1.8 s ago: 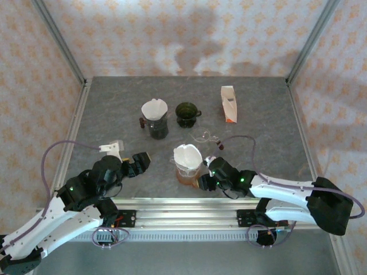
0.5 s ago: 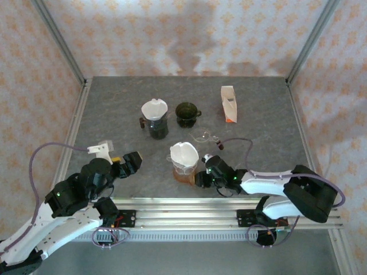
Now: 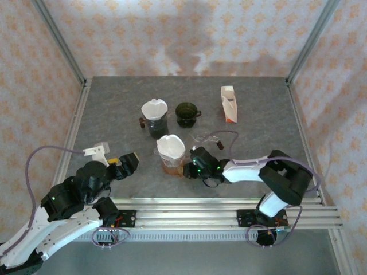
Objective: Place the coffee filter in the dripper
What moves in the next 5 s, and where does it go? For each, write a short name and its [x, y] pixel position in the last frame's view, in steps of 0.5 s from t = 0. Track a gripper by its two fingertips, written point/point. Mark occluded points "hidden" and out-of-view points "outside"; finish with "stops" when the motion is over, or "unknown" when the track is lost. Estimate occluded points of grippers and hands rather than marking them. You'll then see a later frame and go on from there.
amber carafe with clear dripper and filter: [171, 155] [155, 144] [152, 143] stops
clear glass server with wooden handle: [202, 141] [202, 141] [202, 141] [202, 141] [202, 141] [202, 141] [201, 151] [199, 158] [198, 160] stops
dark green dripper: [187, 115] [187, 115] [187, 115] [187, 115] [187, 115] [187, 115] [187, 115] [187, 115] [187, 115] [187, 115] [191, 126]
robot's left gripper: [118, 159]/[135, 154] [116, 160]/[134, 155] [116, 160]/[134, 156] [122, 160]/[141, 156] stops
robot's right gripper: [184, 170]/[188, 170] [170, 159]/[174, 159] [166, 157]/[172, 157] [180, 156]/[191, 155] [200, 120]/[213, 121] [196, 122]/[203, 123] [197, 134]/[204, 136] [190, 144]/[199, 145] [195, 107]/[204, 108] [192, 107]/[198, 107] [195, 109]/[195, 109]

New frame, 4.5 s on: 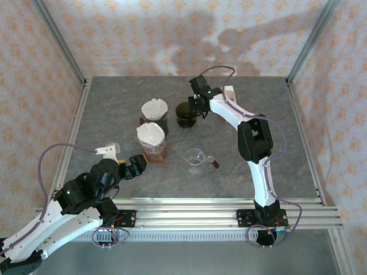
dark green dripper: [187, 115] [191, 126] [195, 138] [198, 149] [196, 153] stops
robot's right gripper: [192, 107]/[198, 107] [195, 109]/[196, 109] [211, 112]/[211, 112] [210, 142]/[210, 142] [207, 146]/[207, 146] [207, 146]/[207, 146] [208, 144]/[208, 144] [202, 146]/[213, 146] [219, 124]/[231, 126] [226, 107]/[233, 106] [229, 103]/[235, 103]

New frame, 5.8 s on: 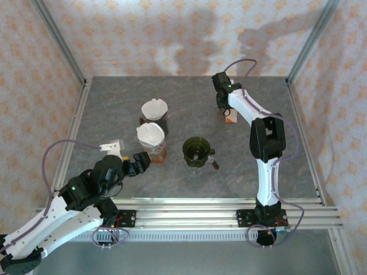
white paper coffee filter: hidden hidden hidden hidden [209, 150] [203, 150] [202, 150] [203, 150] [205, 149] stops
robot's left gripper: [128, 158]/[147, 154] [129, 158]/[148, 154] [129, 158]/[148, 154] [131, 153]/[150, 150] [136, 152]/[155, 149] [144, 149]/[163, 147] [171, 139]/[189, 142] [174, 142]/[190, 144] [184, 138]/[199, 145] [196, 145]/[206, 155] [198, 144]/[204, 149]
robot's right gripper: [229, 104]/[232, 104] [231, 104]/[231, 104] [239, 100]/[239, 100] [237, 111]/[237, 111] [219, 144]/[219, 144] [212, 144]/[212, 144] [206, 141]/[211, 142] [208, 141]/[217, 142] [221, 137]/[230, 139] [234, 144]/[244, 146] [234, 146]/[244, 148]

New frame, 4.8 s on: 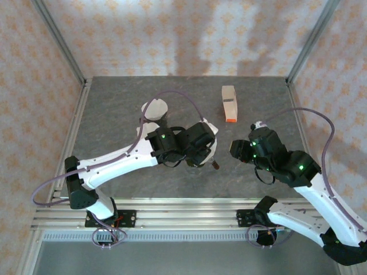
white paper coffee filter: [206, 148] hidden hidden [197, 146] stops
robot's left gripper: [197, 143]/[205, 150] [202, 147]/[202, 147] [189, 143]/[189, 143] [191, 145]/[191, 145] [189, 144]/[189, 144] [189, 145]/[189, 145] [182, 144]/[188, 146] [179, 144]/[186, 145] [176, 144]/[186, 146] stops
robot's right gripper: [234, 146]/[244, 148] [231, 146]/[242, 148] [214, 139]/[224, 140] [202, 141]/[211, 141] [204, 139]/[215, 140] [205, 144]/[213, 145] [207, 147]/[210, 147] [204, 144]/[215, 143] [208, 142]/[208, 142] [206, 146]/[206, 146] [203, 146]/[211, 143]

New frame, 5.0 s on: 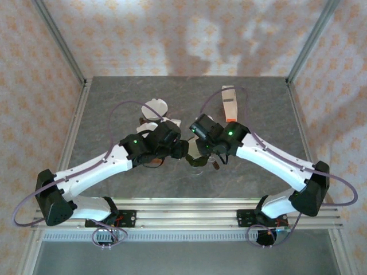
robot's right gripper: [203, 146]/[211, 143] [201, 142]/[215, 138] [198, 145]/[212, 142] [198, 148]/[211, 144] [200, 150]/[212, 146] [199, 151]/[211, 148] [199, 151]/[211, 148] [199, 151]/[212, 148] [204, 143]/[218, 139] [209, 144]/[222, 141] [201, 141]/[214, 137]

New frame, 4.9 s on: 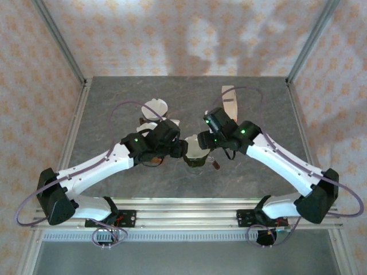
robot's right gripper: [203, 140]/[216, 136] [202, 139]/[214, 136] [204, 138]/[215, 136] [208, 139]/[210, 138] [210, 141]/[210, 141] [209, 140]/[209, 140] [203, 135]/[218, 135] [199, 141]/[213, 137] [200, 145]/[214, 140] [200, 150]/[214, 145] [200, 151]/[213, 147]

